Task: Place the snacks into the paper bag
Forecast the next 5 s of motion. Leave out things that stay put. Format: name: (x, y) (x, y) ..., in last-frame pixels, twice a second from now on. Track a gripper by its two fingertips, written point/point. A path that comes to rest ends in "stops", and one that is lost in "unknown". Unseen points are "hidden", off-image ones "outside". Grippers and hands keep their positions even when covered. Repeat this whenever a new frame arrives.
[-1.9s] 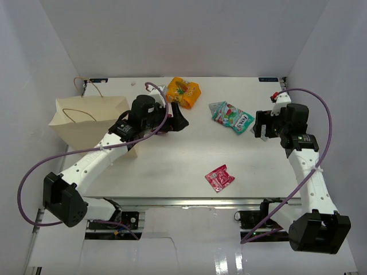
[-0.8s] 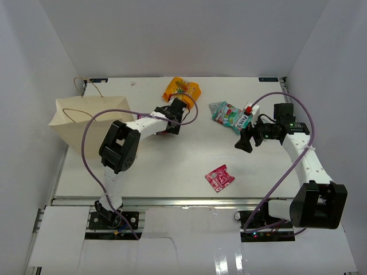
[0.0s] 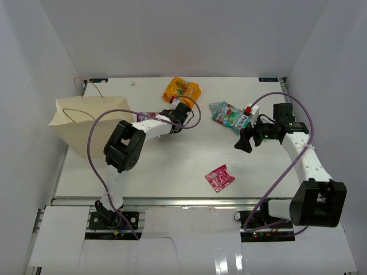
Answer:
purple snack bag: (153, 120) (174, 98) (133, 66) (77, 89) (81, 76) (90, 84) (85, 91) hidden hidden hidden hidden
robot's left gripper: (159, 127)/(162, 128) (172, 109)/(174, 110) (135, 69)/(137, 67) (69, 89)/(68, 86) (82, 65)/(83, 62) (91, 82)/(92, 80) (92, 89)/(94, 87) (88, 95)/(96, 80) (88, 93)/(101, 75) (107, 71)/(127, 67) (109, 76)/(129, 73)
robot's right gripper: (235, 146)/(243, 134) (234, 146)/(243, 134) (234, 145)/(242, 133) (232, 143)/(241, 131) (232, 143)/(240, 131) (232, 144)/(239, 132) (232, 144)/(240, 131) (230, 144)/(237, 132) (217, 126)/(225, 117) (203, 94)/(216, 94) (195, 87)/(206, 92)

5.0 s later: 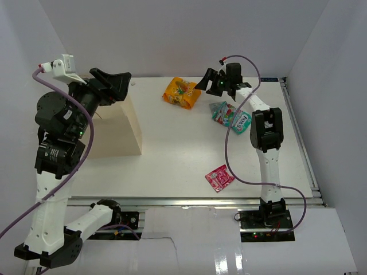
orange snack bag: (182, 93) (182, 93) (180, 93) (184, 97) (185, 89) (160, 65) (116, 83) (108, 91) (102, 99) (114, 118) hidden
robot's left gripper: (109, 76)/(129, 73) (115, 78)/(134, 74) (117, 79)/(136, 75) (116, 79)/(135, 75) (100, 68)/(122, 63) (79, 75)/(99, 62) (57, 91)/(74, 78) (57, 125)/(69, 106) (77, 130)/(80, 107) (85, 133)/(83, 110) (89, 137)/(89, 115)
robot's right gripper: (195, 87)/(206, 92) (184, 92)/(195, 97) (188, 95)/(193, 97) (190, 94)/(192, 94) (193, 87)/(193, 87) (168, 63)/(169, 63) (127, 80)/(128, 79) (118, 90)/(118, 90) (108, 97)/(108, 95) (110, 100)/(111, 93) (108, 97)/(110, 86)

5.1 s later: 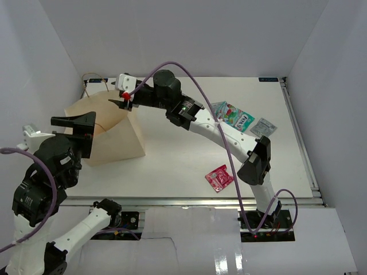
teal candy bag: (232, 117) (232, 117) (232, 117) (232, 117) (231, 117) (227, 116) (202, 104) (149, 75) (105, 98) (108, 128) (108, 128)
robot's left gripper: (91, 133)/(94, 112) (137, 106)/(153, 102) (161, 108)/(176, 106) (163, 107)/(177, 105) (165, 107)/(180, 104) (165, 106)/(179, 103) (155, 75)/(170, 75) (117, 62)/(129, 69) (110, 69)/(121, 77) (125, 76)/(136, 86) (179, 126)/(189, 128)
robot's right gripper: (110, 98)/(113, 82) (212, 105)/(226, 96) (237, 110)/(250, 103) (235, 116)/(247, 109) (235, 120)/(243, 116) (239, 121)/(241, 121) (222, 107)/(223, 105) (157, 68)/(158, 65) (109, 96)/(110, 94) (118, 88)/(127, 68) (223, 118)/(234, 106)

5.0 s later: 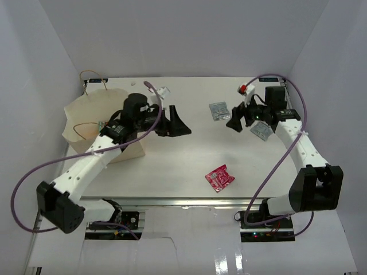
small red snack packet: (220, 178) (220, 178) (220, 178) (218, 173) (217, 170) (205, 146) (154, 81) hidden hidden hidden hidden
robot's left gripper: (180, 131)/(191, 132) (211, 177)/(224, 186) (216, 171)/(229, 182) (216, 167)/(228, 177) (217, 172)/(219, 173) (210, 149)/(213, 151) (126, 77)/(130, 76) (110, 96)/(113, 95) (106, 103)/(126, 95) (120, 85)/(139, 83) (133, 84)/(148, 80)
robot's right gripper: (226, 124)/(236, 113) (245, 145)/(258, 138) (245, 150)/(258, 143) (246, 151)/(259, 145) (245, 152)/(258, 146) (244, 150)/(256, 144) (240, 149)/(252, 142) (240, 146)/(252, 138) (231, 129)/(244, 123) (219, 107)/(235, 106) (217, 108)/(232, 107)

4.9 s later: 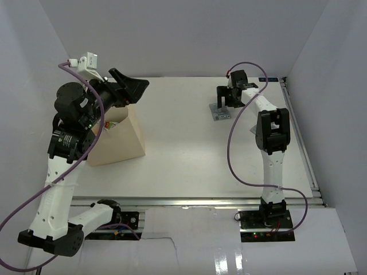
small silver packet: (220, 111) (220, 110) (220, 109) (220, 108) (218, 104) (200, 93) (138, 74) hidden (109, 123) hidden hidden
robot's left gripper: (131, 84)/(147, 81) (136, 83)/(151, 80) (137, 84)/(152, 80) (138, 84)/(152, 80) (138, 84)/(152, 80) (135, 75)/(149, 73) (119, 60)/(132, 64) (110, 72)/(122, 79) (136, 80)/(146, 85) (165, 104)/(173, 103) (172, 107)/(180, 107)
robot's right gripper: (218, 108)/(234, 107) (213, 113)/(228, 111) (217, 113)/(228, 111) (224, 112)/(226, 112) (222, 115)/(222, 115) (206, 98)/(206, 98) (129, 86)/(129, 86) (107, 102)/(116, 92) (153, 85)/(164, 67) (257, 130)/(275, 130) (266, 131)/(282, 137)

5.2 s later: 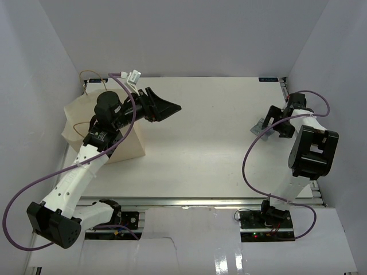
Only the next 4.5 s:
small silver packet: (263, 129) (263, 129) (263, 128) (263, 125) (234, 112) hidden hidden hidden hidden hidden
robot's left gripper: (172, 107)/(180, 107) (175, 107)/(185, 106) (177, 104)/(187, 103) (178, 102)/(188, 101) (170, 85)/(182, 86) (141, 62)/(155, 71) (131, 69)/(144, 80) (140, 74)/(152, 85) (163, 98)/(173, 106) (171, 108)/(182, 112)
robot's right gripper: (263, 129)/(280, 136) (258, 129)/(274, 136) (257, 127)/(272, 131) (262, 128)/(268, 129) (234, 114)/(236, 113) (149, 78)/(150, 76) (101, 105)/(103, 101) (113, 99)/(124, 81) (224, 90)/(241, 80) (254, 123)/(276, 118)

